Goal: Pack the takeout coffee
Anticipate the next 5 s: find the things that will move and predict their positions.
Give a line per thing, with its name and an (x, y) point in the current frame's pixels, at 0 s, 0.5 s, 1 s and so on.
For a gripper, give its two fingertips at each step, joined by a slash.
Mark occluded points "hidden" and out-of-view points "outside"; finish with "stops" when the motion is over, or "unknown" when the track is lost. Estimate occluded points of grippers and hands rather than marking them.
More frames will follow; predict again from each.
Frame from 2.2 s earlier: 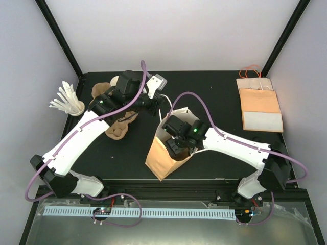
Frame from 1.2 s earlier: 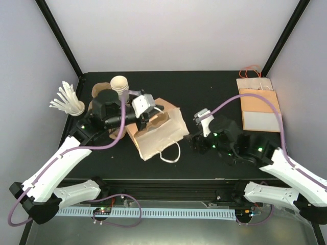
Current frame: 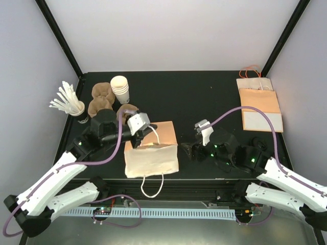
open brown paper bag: (151, 151) (173, 122) (183, 103) (181, 101) stops
white paper cup: (120, 86) (120, 86) (120, 86) hidden hidden hidden (118, 89) (116, 88) (117, 87) hidden (152, 157)
robot's left gripper: (156, 126)/(156, 126) (177, 81)/(177, 81) (178, 61)/(179, 62) (160, 57)/(172, 67) (123, 74)/(134, 79) (123, 78)/(130, 82) (124, 86)/(128, 88) (122, 85)/(123, 86) (118, 76)/(119, 77) (130, 113)/(130, 114) (152, 155)/(153, 156)
robot's right gripper: (182, 145)/(196, 136) (203, 134)/(219, 131) (202, 136)/(219, 133) (197, 137)/(215, 133) (191, 139)/(208, 133) (191, 141)/(207, 134) (191, 142)/(207, 135) (190, 143)/(207, 136) (189, 143)/(205, 136) (187, 143)/(204, 136) (190, 142)/(210, 138)

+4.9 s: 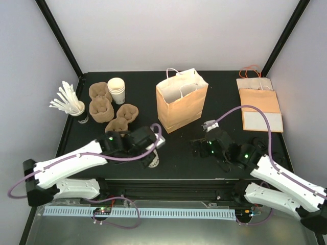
white paper cup: (152, 157) hidden hidden hidden (184, 150) stops
black cup lid: hidden hidden (225, 144) (225, 144) (225, 144) (225, 144) (225, 144) (224, 143) (218, 140) (207, 140) (193, 144)
robot's left gripper: (152, 155)/(152, 156) (182, 156)/(182, 157) (187, 149)/(190, 155) (183, 135)/(194, 153) (149, 127)/(166, 139) (145, 129)/(162, 139) (145, 129)/(162, 139) (145, 129)/(161, 140) (144, 130)/(161, 140) (148, 136)/(163, 144) (154, 144)/(166, 146)
robot's right gripper: (190, 142)/(210, 138) (208, 138)/(228, 143) (219, 138)/(237, 147) (221, 140)/(238, 148) (219, 139)/(234, 145) (219, 138)/(234, 144) (218, 138)/(233, 145) (218, 139)/(231, 146) (216, 135)/(230, 141) (196, 140)/(210, 139) (185, 147)/(198, 141)

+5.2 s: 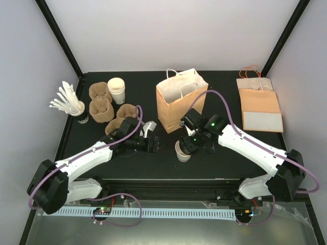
robot's left gripper: (157, 145)/(167, 146) (163, 147)/(170, 146) (167, 148)/(172, 147) (170, 148)/(173, 146) (171, 148)/(174, 146) (173, 148)/(174, 147) (173, 148)/(175, 147) (174, 146)/(175, 146) (170, 146)/(174, 145) (172, 149)/(174, 149) (177, 162)/(179, 161)
robot's right gripper: (183, 148)/(196, 141) (180, 150)/(193, 143) (178, 150)/(191, 143) (176, 151)/(191, 143) (176, 151)/(190, 142) (176, 151)/(190, 143) (176, 152)/(189, 143) (176, 149)/(191, 139) (177, 144)/(193, 135) (186, 140)/(197, 138) (181, 137)/(190, 136)

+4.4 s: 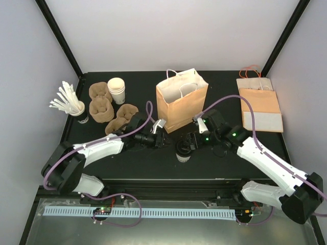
white paper cup: (183, 151) (184, 151) (184, 150) (184, 148) (183, 144) (182, 144) (182, 144) (184, 143) stops
black cup lid: (183, 148) (184, 148) (185, 147) (185, 144) (184, 141) (182, 140) (183, 140) (184, 139) stops
robot's left gripper: (171, 145)/(174, 144) (175, 164)/(177, 164) (178, 159)/(180, 158) (175, 150)/(177, 150) (173, 140)/(175, 139) (166, 138)/(168, 137) (174, 146)/(176, 145) (175, 145)/(176, 144) stops
robot's right gripper: (184, 141)/(197, 138) (182, 138)/(191, 137) (180, 140)/(188, 139) (184, 141)/(193, 140) (185, 145)/(194, 144) (186, 136)/(194, 135) (191, 132)/(194, 132) stops

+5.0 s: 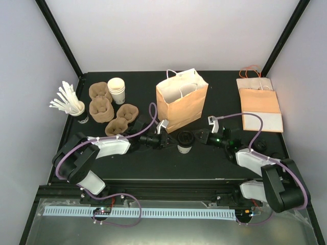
robot's left gripper: (176, 144)/(178, 143) (173, 140)/(176, 140) (175, 134)/(178, 133) (168, 133)/(172, 132) (169, 155)/(172, 154) (176, 154)/(178, 152) (178, 152)/(180, 150) (179, 152)/(180, 150) (178, 152)/(180, 151) (173, 145)/(175, 144) (169, 138)/(171, 137)
robot's right gripper: (192, 134)/(193, 134) (194, 136)/(196, 137) (195, 141)/(197, 142) (194, 135)/(196, 136) (189, 132)/(192, 133) (185, 129)/(187, 130) (185, 133)/(187, 134) (185, 133)/(187, 134) (185, 134)/(186, 134) (190, 135)/(191, 136) (192, 142)/(193, 142)

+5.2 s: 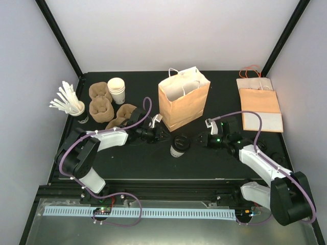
robot's left gripper: (169, 138)/(171, 137) (163, 134)/(166, 133) (164, 145)/(167, 144) (167, 144)/(169, 143) (169, 143)/(169, 143) (169, 143)/(170, 143) (168, 144)/(170, 143) (164, 138)/(170, 136) (150, 125)/(161, 126) (126, 120)/(143, 121) (125, 121)/(143, 122)
robot's right gripper: (192, 140)/(193, 140) (191, 135)/(193, 135) (188, 138)/(190, 138) (187, 140)/(188, 141) (186, 141)/(188, 141) (187, 141)/(188, 141) (187, 141)/(188, 141) (191, 131)/(195, 130) (176, 141)/(190, 133) (171, 147)/(185, 137) (173, 146)/(186, 137)

